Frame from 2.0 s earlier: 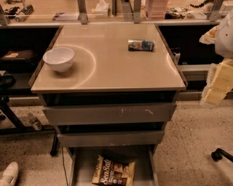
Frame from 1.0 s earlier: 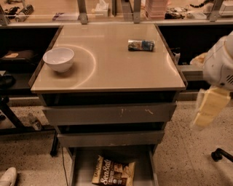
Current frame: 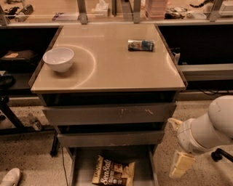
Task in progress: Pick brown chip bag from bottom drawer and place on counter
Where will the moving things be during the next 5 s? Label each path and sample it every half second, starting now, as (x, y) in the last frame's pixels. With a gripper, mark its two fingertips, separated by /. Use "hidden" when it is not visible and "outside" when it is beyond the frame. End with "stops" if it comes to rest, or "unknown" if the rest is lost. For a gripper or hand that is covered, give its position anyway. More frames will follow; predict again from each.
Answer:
robot gripper with yellow fingers: (168, 120)/(174, 177) (165, 123)/(170, 178) (154, 130)/(158, 180) (145, 136)/(147, 180) (138, 141)/(141, 182) (136, 144)/(138, 185) (133, 151)/(135, 185) (129, 158)/(130, 185) (127, 159)/(128, 185) (126, 159)/(126, 185) (126, 158)/(124, 185)

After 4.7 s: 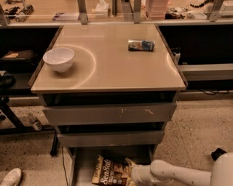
brown chip bag: (114, 173) (114, 173) (114, 173) (113, 173) (113, 173) (114, 172) (115, 171) (117, 170) (126, 169) (137, 163) (142, 158)
robot gripper with yellow fingers: (126, 159)/(126, 185) (126, 157)/(123, 185) (124, 158)/(120, 184) (121, 161)/(117, 182) (118, 163)/(115, 179) (118, 164)/(116, 178) (118, 166)/(116, 176) (120, 167)/(120, 175) (130, 165)/(130, 173) (141, 159)/(142, 168) (148, 154)/(148, 164)

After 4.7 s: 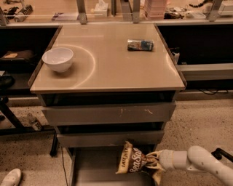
brown chip bag: (140, 161) (144, 157) (147, 152) (150, 149) (153, 148) (154, 131) (156, 114) (159, 98) (155, 94) (145, 84) (142, 72)
robot gripper with yellow fingers: (145, 157)/(146, 166) (149, 152)/(149, 162) (152, 147)/(152, 158) (156, 143)/(156, 155) (160, 141)/(161, 154) (161, 123)/(163, 138) (163, 105)/(166, 121) (168, 89)/(170, 107) (165, 84)/(167, 102) (154, 72)/(156, 89) (149, 60)/(151, 75)

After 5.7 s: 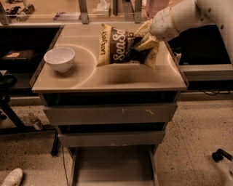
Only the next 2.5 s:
brown chip bag: (128, 47) (123, 48) (118, 49) (114, 50) stops
robot gripper with yellow fingers: (134, 35)/(134, 49) (129, 36)/(128, 50) (124, 38)/(123, 51) (121, 39)/(119, 52) stops

